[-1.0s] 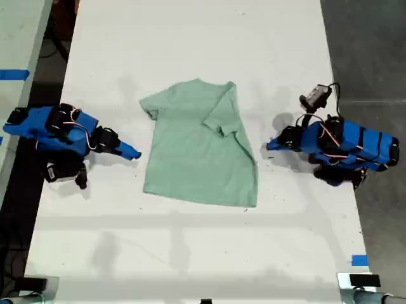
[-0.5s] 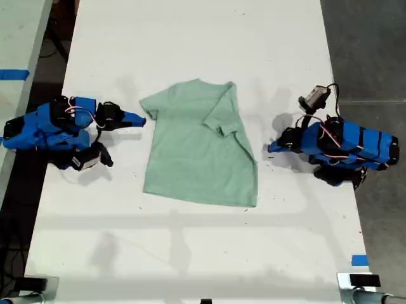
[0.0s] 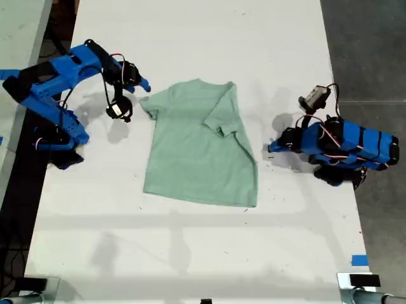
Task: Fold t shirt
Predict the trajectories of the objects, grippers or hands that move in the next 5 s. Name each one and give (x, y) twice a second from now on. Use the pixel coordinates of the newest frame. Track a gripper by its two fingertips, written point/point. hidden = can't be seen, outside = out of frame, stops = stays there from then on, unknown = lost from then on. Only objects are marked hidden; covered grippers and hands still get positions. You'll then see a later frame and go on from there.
robot's left gripper: (140, 86)/(149, 86) (142, 98)/(151, 99) (144, 101)/(145, 101) (175, 97)/(176, 97) (187, 106)/(192, 107) (128, 67)/(129, 67) (143, 118)/(143, 118) stops

